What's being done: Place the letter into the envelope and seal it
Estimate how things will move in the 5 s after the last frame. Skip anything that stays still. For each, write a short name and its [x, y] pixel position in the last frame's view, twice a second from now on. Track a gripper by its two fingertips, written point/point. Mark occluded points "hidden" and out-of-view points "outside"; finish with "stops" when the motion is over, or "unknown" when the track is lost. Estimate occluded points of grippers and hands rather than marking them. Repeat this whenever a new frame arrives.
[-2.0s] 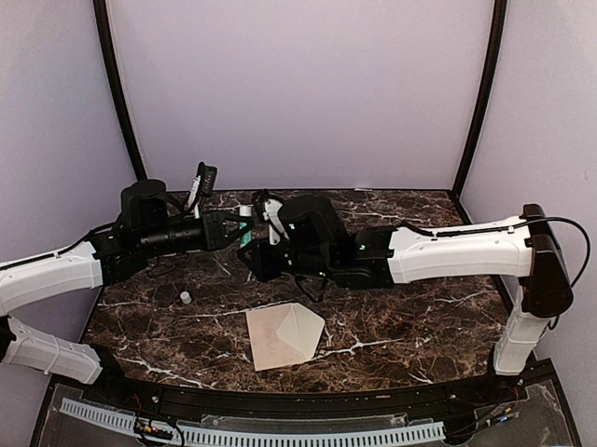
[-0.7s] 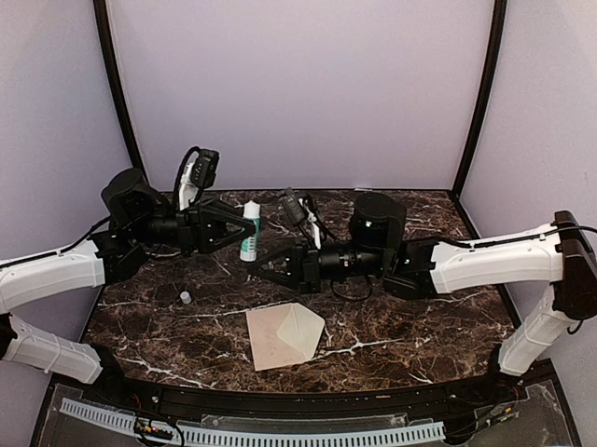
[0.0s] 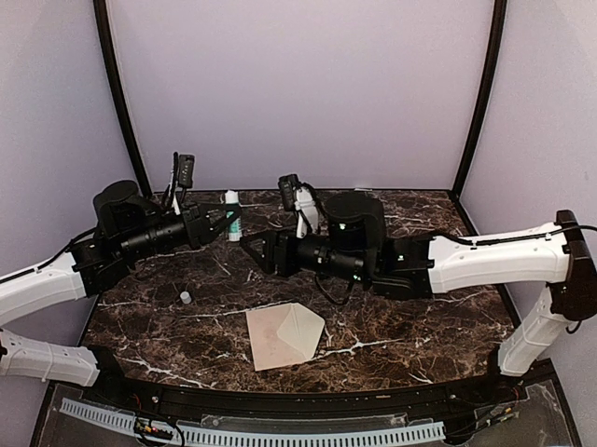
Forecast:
green and white glue stick: [233, 216] [236, 220] [240, 224] [241, 226] [240, 223] [232, 218] [232, 222] [233, 223] [233, 220] [232, 216] [231, 213]
robot's left gripper: [236, 209]/[240, 210] [239, 215]/[243, 215] [242, 217]/[245, 218] [252, 217]/[250, 219] [251, 222]/[248, 226] [233, 211]/[238, 212] [235, 216]/[240, 217] [237, 218]/[241, 218] [249, 217]/[250, 218] [251, 225]/[247, 229] [235, 204]/[236, 206]
robot's right gripper: [241, 242]/[263, 236] [231, 244]/[247, 240] [234, 242]/[242, 240] [239, 246]/[242, 243] [247, 250]/[252, 240] [241, 243]/[261, 239] [224, 248]/[239, 245] [229, 243]/[238, 241] [237, 244]/[243, 241] [235, 258]/[236, 253] [248, 248]/[261, 241]

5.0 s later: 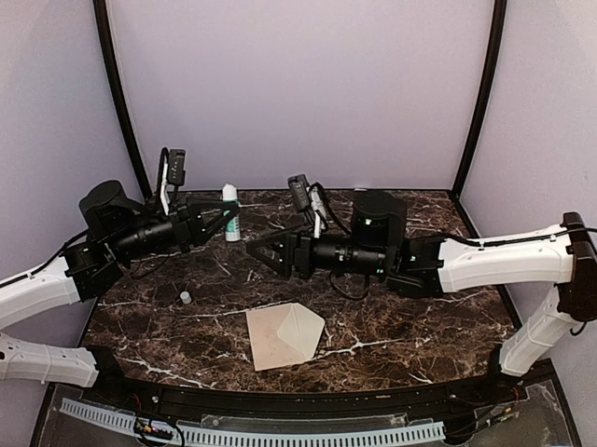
green and white glue stick: [231, 212] [232, 217] [234, 221] [244, 224] [242, 228] [233, 229] [229, 224] [229, 255] [257, 316] [270, 318] [275, 315]
robot's left gripper: [235, 204]/[237, 207] [235, 213]/[239, 214] [238, 216]/[242, 217] [245, 217]/[248, 218] [255, 224]/[251, 229] [236, 219]/[233, 224] [234, 212]/[232, 216] [236, 211]/[233, 216] [236, 232]/[239, 237] [220, 267]/[237, 265] [217, 286]/[234, 281]
robot's right gripper: [247, 249]/[261, 242] [223, 249]/[243, 243] [225, 246]/[237, 242] [233, 249]/[240, 246] [240, 263]/[241, 259] [258, 249]/[258, 237] [231, 238]/[235, 232] [233, 236]/[233, 235] [280, 238]/[280, 238] [291, 289]/[304, 279] [273, 315]/[283, 303]

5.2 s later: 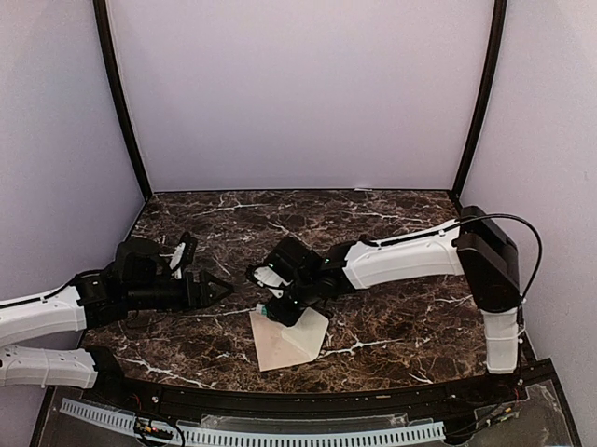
green and white glue stick: [276, 313] [277, 312] [276, 307] [265, 276] [258, 286] [254, 299] [247, 301] [246, 299] [245, 301] [245, 305] [245, 309]
robot's left gripper: [216, 295]/[233, 289] [216, 294]/[232, 288] [219, 298]/[233, 290] [228, 303]/[241, 292] [237, 299]/[244, 284] [241, 299]/[245, 289] [245, 302]/[248, 296] [245, 299]/[247, 294] [234, 287]/[237, 284] [239, 307]/[244, 304] [242, 308]/[247, 306]
robot's right gripper: [270, 317]/[280, 305] [276, 315]/[283, 305] [278, 314]/[282, 308] [267, 284]/[272, 278] [259, 294]/[263, 288] [255, 305]/[259, 298] [250, 309]/[253, 302] [249, 318]/[261, 292] [319, 293]/[342, 287] [319, 304]/[336, 305] [318, 315]/[328, 317]

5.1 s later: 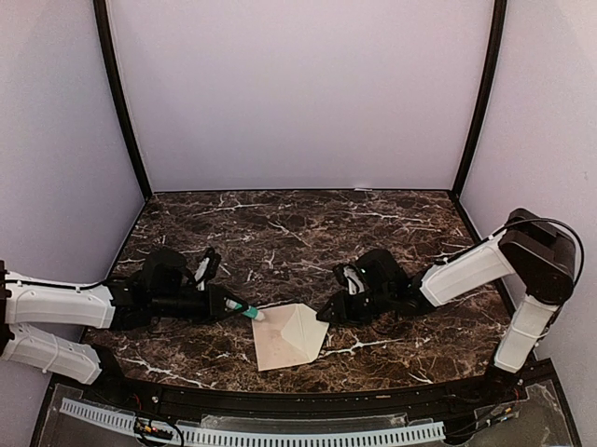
green and white glue stick: [245, 310] [247, 315] [255, 318] [262, 319] [263, 324] [268, 330] [272, 338] [277, 342] [278, 343] [281, 345] [283, 347]
beige paper envelope: [287, 336] [288, 336] [288, 336] [289, 337] [290, 339] [293, 343] [295, 349] stops
robot's left gripper: [242, 308]/[247, 306] [244, 314]/[249, 313] [252, 316]/[258, 315] [258, 317]/[264, 316] [261, 320]/[267, 320] [263, 326]/[270, 326] [267, 334]/[274, 335] [275, 339]/[281, 341] [275, 339]/[282, 340] [278, 341]/[285, 343] [282, 345]/[289, 349]
robot's right gripper: [318, 317]/[327, 319] [320, 322]/[320, 322] [321, 323]/[321, 324] [320, 323]/[321, 323] [320, 323]/[321, 323] [320, 322]/[321, 322] [320, 322]/[321, 322] [320, 321]/[321, 322] [319, 331]/[327, 332] [323, 337]/[324, 337] [325, 336]/[326, 336]

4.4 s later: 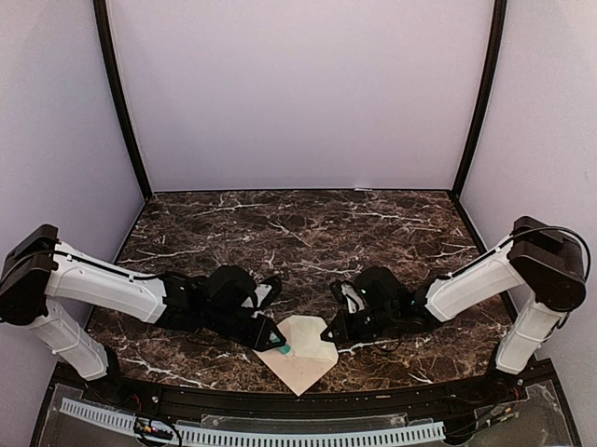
green and white glue stick: [281, 345] [283, 347] [281, 342] [280, 335] [283, 343] [283, 343] [282, 339] [279, 334] [279, 329] stops
beige paper envelope: [298, 353] [299, 350] [299, 348] [299, 348] [299, 349] [299, 348] [299, 345] [298, 341] stops
robot's left gripper: [277, 340]/[284, 342] [282, 345]/[289, 349] [276, 334]/[283, 337] [276, 325]/[283, 328] [279, 338]/[286, 341] [279, 336]/[286, 340] [276, 331]/[284, 334] [273, 326]/[281, 329] [272, 321]/[280, 324] [274, 319]/[282, 322] [278, 324]/[285, 327]

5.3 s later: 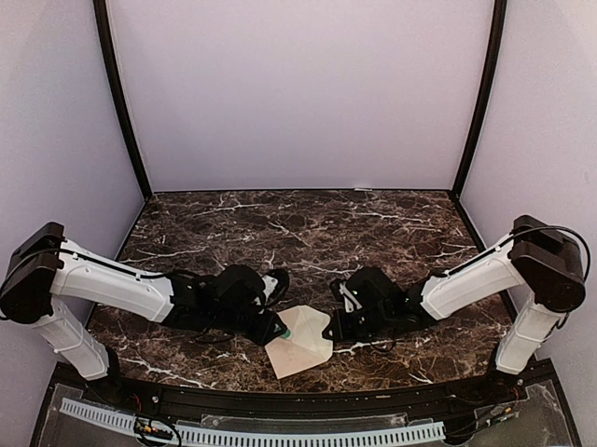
green and white glue stick: [282, 331] [282, 339] [282, 339] [277, 331] [270, 321] [260, 305] [252, 288] [250, 288] [251, 301] [250, 311] [246, 305]
beige paper envelope: [298, 340] [298, 344] [298, 344] [295, 342] [295, 342] [294, 341] [294, 341] [294, 341] [293, 341] [290, 341] [278, 345]
robot's left gripper: [277, 327]/[284, 331] [278, 335]/[284, 339] [275, 332]/[283, 336] [270, 326]/[278, 329] [266, 321]/[274, 323] [250, 303]/[257, 304] [250, 287]/[256, 287] [246, 289]/[251, 288] [249, 300]/[253, 299] [246, 310]/[251, 309] [242, 303]/[247, 302]
robot's right gripper: [324, 334]/[325, 334] [324, 334]/[324, 334] [323, 334]/[324, 334] [323, 335]/[324, 335] [323, 335]/[323, 335] [320, 333]/[330, 332] [327, 304]/[351, 304] [343, 319]/[357, 321] [315, 326]/[331, 329] [305, 327]/[319, 328] [289, 331]/[302, 330]

